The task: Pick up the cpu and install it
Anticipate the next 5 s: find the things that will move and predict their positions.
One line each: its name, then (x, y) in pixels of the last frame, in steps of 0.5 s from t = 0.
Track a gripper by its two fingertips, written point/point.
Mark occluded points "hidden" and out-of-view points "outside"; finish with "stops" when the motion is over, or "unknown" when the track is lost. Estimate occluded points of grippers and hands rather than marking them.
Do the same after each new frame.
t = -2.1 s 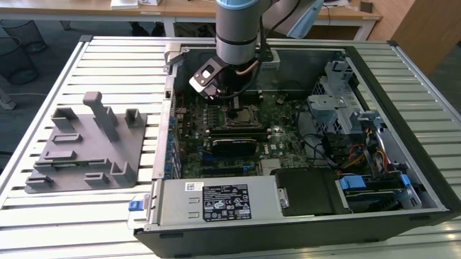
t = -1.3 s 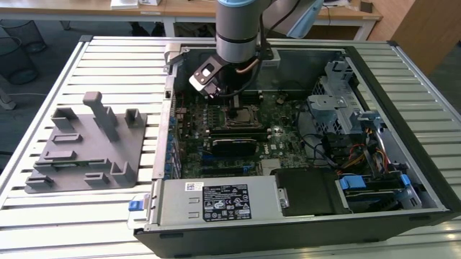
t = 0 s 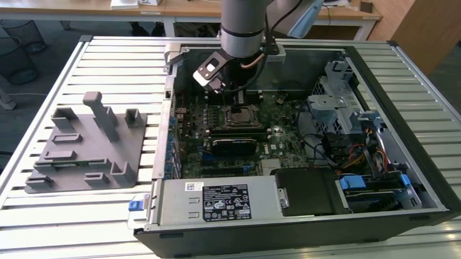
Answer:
gripper: (236, 119)/(235, 119) (238, 119)/(238, 118) (240, 119)/(240, 118) (241, 118)/(241, 118) (242, 118)/(242, 118) (242, 118)/(242, 118) (242, 118)/(242, 118) (242, 117)/(242, 117) (242, 116)/(242, 115) (242, 114)/(242, 114) (243, 111)/(243, 111)

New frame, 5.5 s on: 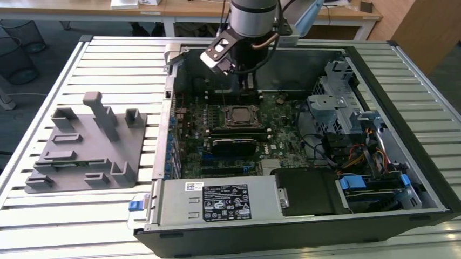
gripper: (243, 107)/(243, 107) (244, 103)/(243, 103) stops

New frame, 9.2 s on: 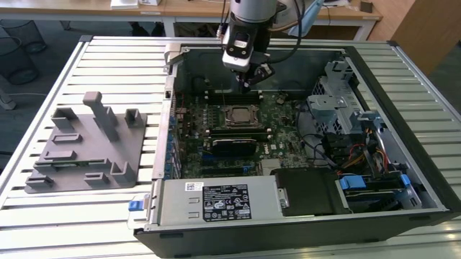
gripper: (243, 99)/(243, 99) (243, 99)/(243, 99) (243, 99)/(243, 99) (243, 99)/(243, 99) (243, 99)/(243, 99) (243, 99)/(243, 99) (243, 100)/(243, 99) (242, 100)/(241, 100) (233, 100)/(233, 100) stops

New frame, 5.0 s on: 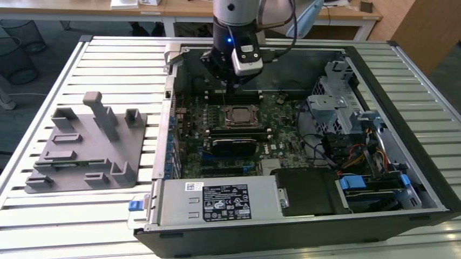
gripper: (230, 102)/(230, 102) (226, 103)/(226, 103) (225, 103)/(224, 103) (225, 103)/(224, 103) (224, 103)/(224, 103) (222, 103)/(222, 103) (221, 101)/(220, 101) stops

